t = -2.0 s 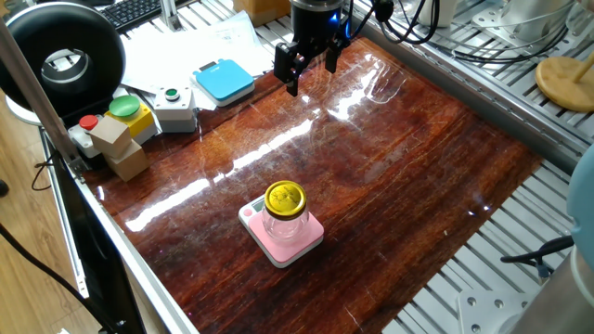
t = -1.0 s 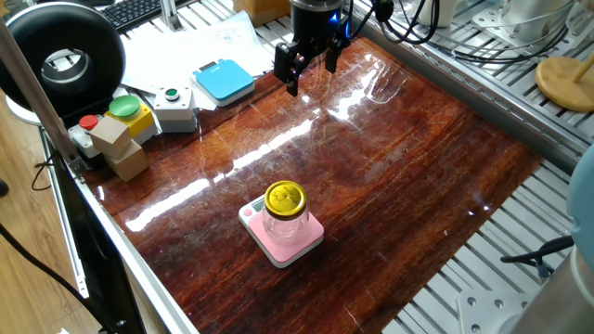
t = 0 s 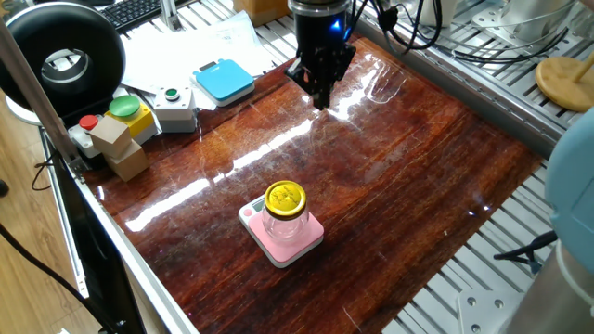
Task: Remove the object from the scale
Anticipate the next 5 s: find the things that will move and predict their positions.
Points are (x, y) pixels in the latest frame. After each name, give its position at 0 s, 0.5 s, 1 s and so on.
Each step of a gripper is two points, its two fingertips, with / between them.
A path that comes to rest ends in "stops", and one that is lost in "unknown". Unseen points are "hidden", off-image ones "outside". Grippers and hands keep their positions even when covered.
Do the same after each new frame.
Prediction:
gripper: (322, 106)/(322, 106) (320, 117)/(321, 117) (317, 131)/(317, 130) (316, 134)/(316, 134) (310, 135)/(311, 135) (301, 150)/(311, 147) (289, 178)/(319, 162) (285, 198)/(318, 171) (276, 207)/(307, 178) (271, 210)/(302, 181) (266, 209)/(297, 180)

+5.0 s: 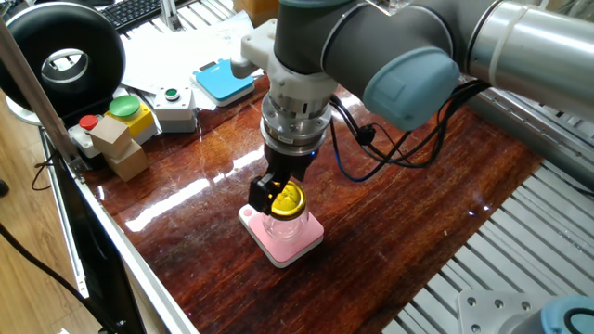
glass jar with gold lid: (286, 212) (286, 212) (287, 211) (289, 211) (294, 196) (301, 172) (344, 135) (361, 131) (359, 134) (368, 137) (369, 140)
gripper: (266, 209)/(296, 180) (262, 207)/(291, 179) (264, 207)/(294, 180) (277, 201)/(287, 193) (284, 185)/(285, 184) (302, 147)/(303, 147) (342, 117)/(342, 117) (351, 118)/(352, 118) (351, 122)/(351, 122) (360, 124)/(360, 124) (361, 128)/(361, 127)

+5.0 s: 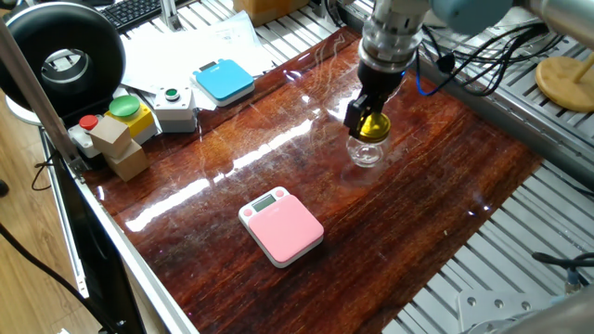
glass jar with gold lid: (369, 140) (362, 144) (355, 146) (352, 148) stops
gripper: (361, 128)/(361, 127) (354, 133)/(354, 132) (344, 137)/(352, 129) (339, 140)/(349, 128) (339, 142)/(351, 127) (339, 142)/(352, 124) (337, 141)/(352, 122) (336, 141)/(351, 121) (337, 142)/(351, 120) (340, 139)/(354, 118) (343, 135)/(356, 117)

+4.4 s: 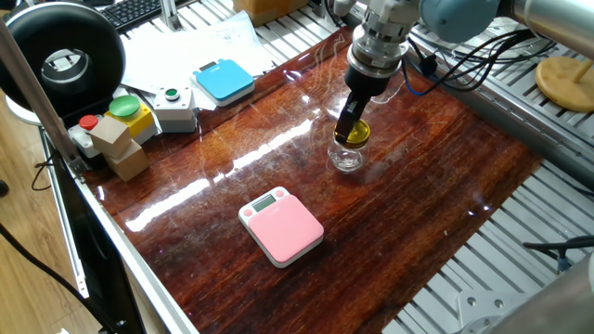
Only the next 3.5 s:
gripper: (339, 140)/(353, 118) (342, 136)/(356, 116) (338, 136)/(348, 125) (324, 145)/(324, 144) (315, 148)/(315, 147) (305, 147)/(305, 147) (312, 139)/(313, 139) (315, 123)/(315, 123)

